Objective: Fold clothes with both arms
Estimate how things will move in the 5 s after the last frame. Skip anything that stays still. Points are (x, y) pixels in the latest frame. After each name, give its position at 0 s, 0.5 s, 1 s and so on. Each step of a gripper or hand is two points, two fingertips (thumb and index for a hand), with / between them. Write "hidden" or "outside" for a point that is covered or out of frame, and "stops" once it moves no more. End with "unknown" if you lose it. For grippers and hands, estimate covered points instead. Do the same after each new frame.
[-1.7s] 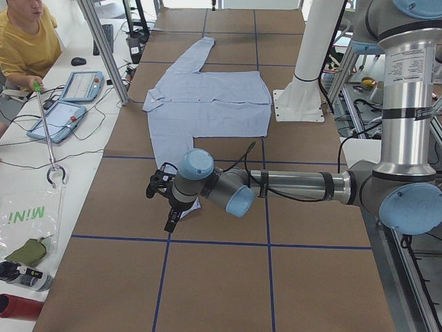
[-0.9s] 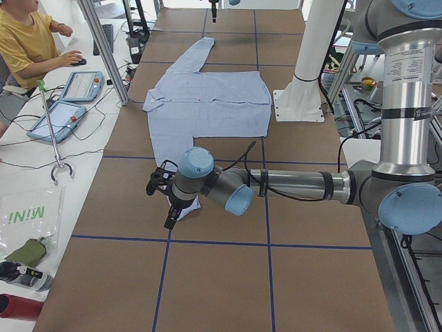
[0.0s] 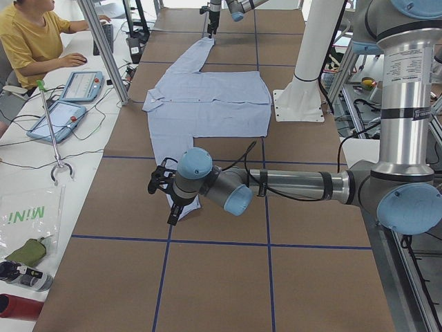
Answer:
hand on the right: (104, 20)/(111, 19) (106, 24)/(113, 24) (107, 27)/(113, 27) stops
robot's left gripper: (172, 219)/(182, 197) (171, 217)/(181, 195) (171, 216)/(181, 194) (171, 216)/(181, 194) (171, 215)/(181, 193) (171, 214)/(181, 193) (171, 213)/(181, 191) (171, 212)/(181, 190) (173, 216)/(182, 195) (177, 217)/(181, 197) (188, 213)/(189, 195)
robot's right gripper: (211, 38)/(215, 35) (212, 41)/(216, 38) (214, 41)/(214, 40) (210, 38)/(210, 38) (197, 45)/(197, 44) (185, 68)/(185, 68) (179, 90)/(179, 90) (180, 96)/(181, 96) (180, 102)/(186, 99) (181, 94)/(190, 91) (186, 86)/(194, 84)

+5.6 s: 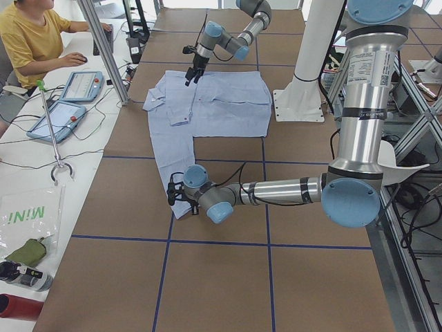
light blue shirt: (201, 116) (202, 113) (203, 110) (205, 108) (206, 106) stops
hand on the left: (80, 57)/(87, 60) (80, 57)/(86, 60) (79, 57)/(86, 60) (79, 56)/(86, 58) (84, 47)/(90, 49) (89, 37)/(95, 40) (91, 34)/(98, 36) stops
hand on the right: (106, 27)/(112, 29) (104, 27)/(111, 29) (102, 28)/(109, 29) (100, 28)/(108, 28) (95, 29)/(102, 29) (91, 29)/(95, 29) stops
robot's left gripper: (194, 209)/(194, 200) (191, 186)/(191, 186) (176, 136)/(176, 136) (179, 93)/(179, 92) (182, 67)/(182, 67) (190, 64)/(190, 62) (195, 61)/(195, 49) (211, 72)/(211, 60) (219, 89)/(218, 76) (220, 99)/(220, 86) (220, 100)/(220, 86)
robot's right gripper: (187, 86)/(195, 83) (186, 84)/(194, 82) (187, 70)/(194, 68) (191, 55)/(197, 52) (194, 50)/(200, 46) (196, 49)/(201, 45) (198, 51)/(203, 47) (214, 63)/(221, 61) (241, 72)/(248, 68) (251, 75)/(257, 70) (253, 75)/(260, 70)

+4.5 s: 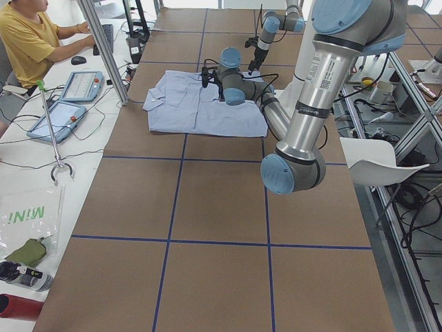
robot's left gripper: (220, 99)/(220, 86) (220, 100)/(220, 86) (220, 99)/(220, 85) (220, 99)/(220, 85) (220, 99)/(220, 85) (221, 100)/(221, 86) (234, 116)/(231, 103) (259, 131)/(255, 120) (264, 137)/(260, 126) (265, 138)/(261, 128) (266, 138)/(262, 131)
robot's right gripper: (250, 75)/(257, 70) (253, 75)/(260, 70) (254, 75)/(260, 70) (255, 75)/(260, 71) (257, 75)/(259, 73) (260, 73)/(260, 73) (261, 70)/(261, 70) stops

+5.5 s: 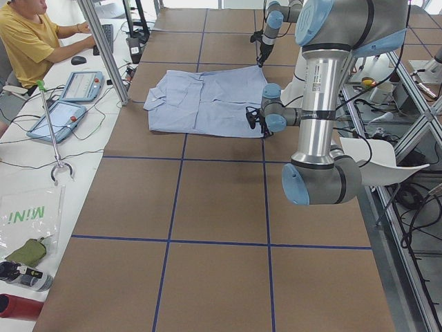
light blue shirt: (210, 103) (210, 102) (209, 101) (206, 101) (203, 101) (198, 101) (194, 100) (191, 101) (188, 101) (185, 102) (184, 103)
robot's left gripper: (265, 138)/(263, 132) (264, 136)/(264, 136) (268, 127)/(267, 127) (264, 119)/(263, 119) (248, 111)/(248, 111) (227, 99)/(227, 99) (219, 97)/(219, 97) (205, 101)/(205, 101) (187, 108)/(187, 108) (172, 113)/(172, 112) (162, 117)/(162, 117)
robot's right gripper: (261, 67)/(261, 67) (260, 67)/(261, 67) (259, 65)/(259, 65) (256, 59)/(257, 59) (247, 53)/(247, 53) (238, 45)/(238, 45) (230, 40)/(230, 40) (216, 44)/(216, 44) (201, 46)/(201, 46) (185, 53)/(185, 53) (179, 60)/(180, 60)

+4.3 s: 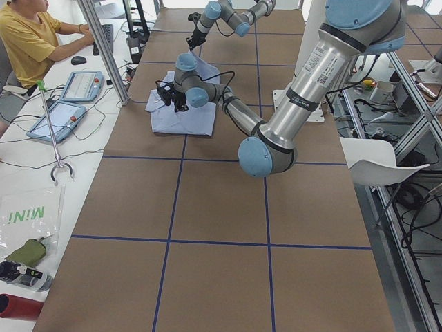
robot's left gripper: (177, 111)/(177, 111) (165, 115)/(164, 115) (158, 120)/(158, 120) (154, 121)/(154, 121) (153, 122)/(153, 122) (153, 123)/(151, 119) (154, 125)/(152, 121) (154, 127)/(153, 124) stops
robot's right gripper: (191, 50)/(191, 50) (180, 58)/(180, 58) (179, 61)/(179, 61) (179, 61)/(179, 61) (175, 63)/(178, 62) (178, 63)/(183, 61) (200, 66)/(206, 65) (207, 71)/(214, 70) (209, 73)/(216, 72) (212, 74)/(214, 73) (213, 73)/(213, 73)

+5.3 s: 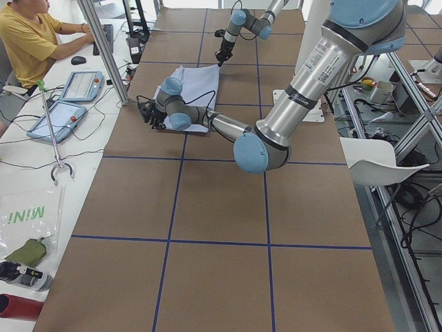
light blue shirt: (187, 100) (207, 95) (227, 90) (233, 89) (233, 89) (233, 89) (233, 89) (232, 89) (223, 95) (211, 102) (205, 106)
robot's left gripper: (154, 128)/(152, 125) (166, 120)/(165, 116) (196, 112)/(194, 108) (217, 109)/(214, 105) (230, 118)/(223, 112) (235, 121)/(228, 115) (235, 121)/(229, 116) (229, 120)/(227, 119) (209, 121)/(209, 121) (175, 122)/(175, 122) (158, 121)/(158, 121)
robot's right gripper: (220, 67)/(220, 67) (255, 66)/(255, 66) (278, 66)/(279, 66) (264, 62)/(273, 57) (234, 58)/(245, 55) (229, 57)/(240, 54) (228, 58)/(239, 55) (228, 59)/(239, 56) (228, 60)/(239, 56) (227, 60)/(238, 56) (225, 64)/(236, 60)

